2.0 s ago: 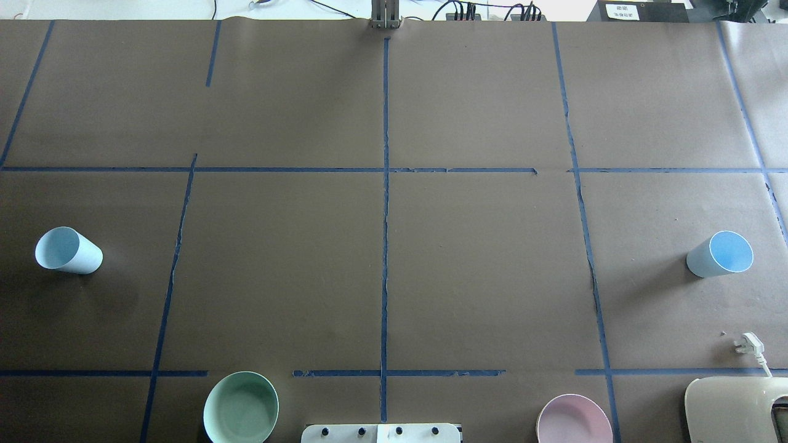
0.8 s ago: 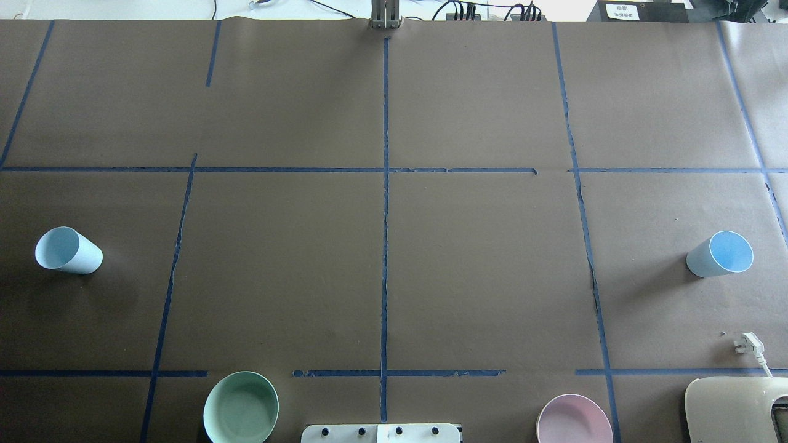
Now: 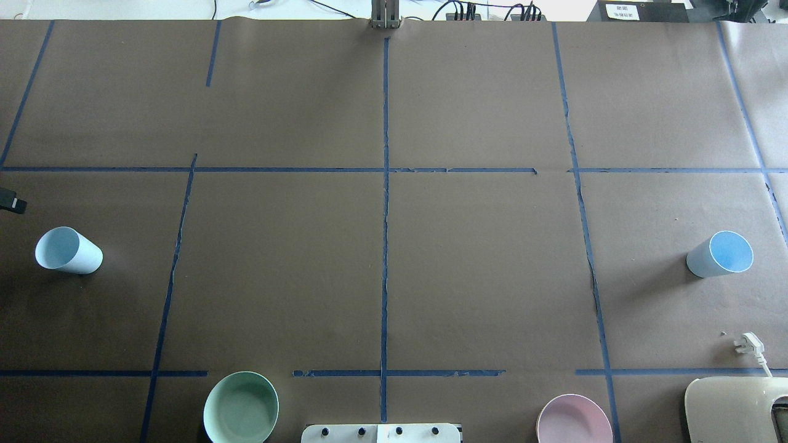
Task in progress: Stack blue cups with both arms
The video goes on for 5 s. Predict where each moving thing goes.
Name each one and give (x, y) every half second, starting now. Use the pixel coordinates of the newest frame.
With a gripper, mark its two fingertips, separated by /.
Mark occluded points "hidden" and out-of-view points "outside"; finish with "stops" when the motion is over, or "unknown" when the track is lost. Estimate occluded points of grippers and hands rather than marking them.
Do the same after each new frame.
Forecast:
pale blue cup: (69, 251) (69, 251) (69, 251) (67, 250) (98, 239) (145, 221) (197, 212) (357, 212) (364, 216) (371, 220) (376, 223)
robot's left gripper: outside/(20, 187) (11, 214)/(58, 214) (24, 227)/(65, 226) (48, 231)/(55, 231) (55, 230)/(58, 230) (97, 209)/(98, 209) (240, 180)/(242, 180) (347, 186)/(349, 186) (363, 195)/(368, 194) (333, 185)/(376, 180) (170, 124)/(221, 131)

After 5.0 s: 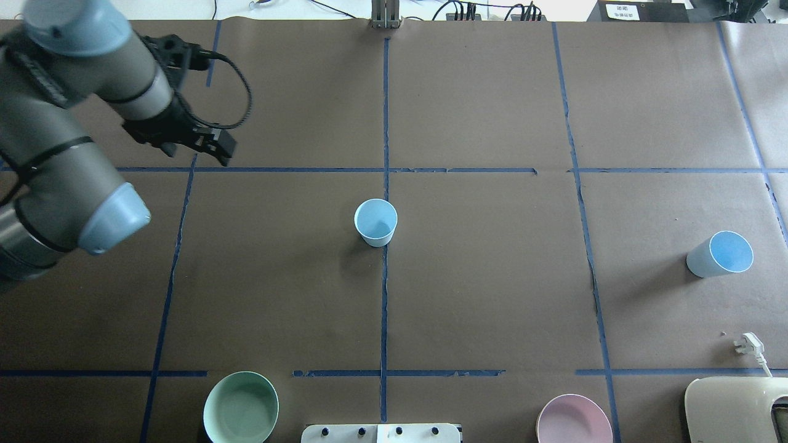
blue cup: (720, 253) (720, 253) (720, 253) (720, 253) (720, 253) (720, 253) (719, 256) (674, 230) (569, 205) (443, 203) (393, 210)
robot's left gripper: (161, 121)/(212, 129) outside outside outside stops
robot's right gripper: outside (781, 185)/outside (741, 189)/(787, 187) (718, 213)/(765, 213) (730, 247)/(777, 245) (727, 257)/(769, 254) (731, 261)/(742, 260) (692, 233)/(693, 233) (571, 196)/(573, 196) (458, 204)/(460, 205) (397, 219)/(398, 220)

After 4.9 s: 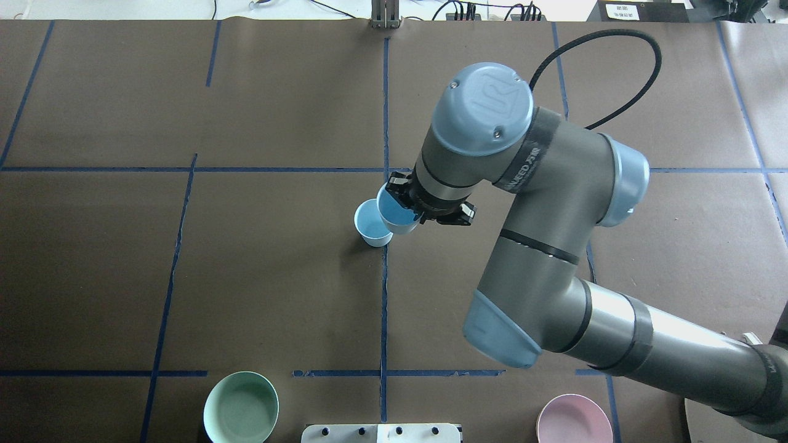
blue cup: (399, 208) (377, 216) stops
robot's right gripper: (405, 218)/(406, 219) (395, 219)/(396, 220) (387, 216)/(401, 221) (379, 195)/(427, 213) (498, 152)/(548, 158) (687, 142)/(734, 135) outside outside stops

